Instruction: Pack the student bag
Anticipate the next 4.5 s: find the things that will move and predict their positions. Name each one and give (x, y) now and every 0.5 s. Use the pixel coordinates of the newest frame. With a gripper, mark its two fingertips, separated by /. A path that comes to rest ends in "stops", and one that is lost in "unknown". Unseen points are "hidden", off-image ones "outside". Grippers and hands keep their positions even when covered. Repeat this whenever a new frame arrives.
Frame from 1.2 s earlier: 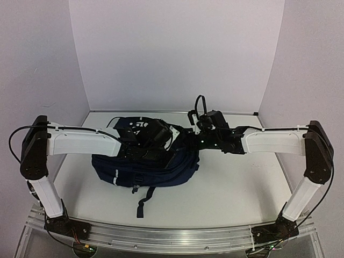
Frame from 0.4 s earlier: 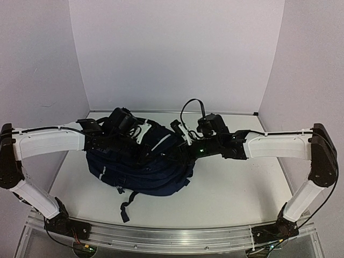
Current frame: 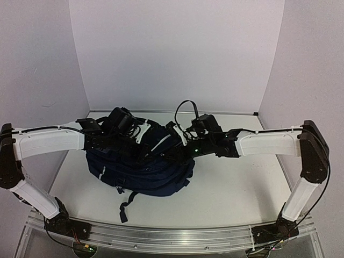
navy blue backpack: (140, 157) (140, 158) (139, 159) (139, 159) (139, 159) (138, 159) (137, 163) stops
left gripper: (141, 163)/(145, 161) (139, 164)/(144, 162) (135, 169)/(142, 167) (154, 157)/(163, 153) (169, 154)/(179, 149) (166, 155)/(176, 151) (153, 158)/(163, 153) (150, 149)/(159, 145) (125, 138)/(130, 132) (81, 132)/(79, 121)
right gripper: (164, 157)/(162, 154) (168, 156)/(167, 153) (179, 148)/(177, 145) (181, 149)/(179, 146) (182, 150)/(180, 147) (181, 150)/(179, 147) (177, 147)/(175, 144) (186, 142)/(179, 137) (216, 133)/(209, 125) (256, 124)/(255, 114)

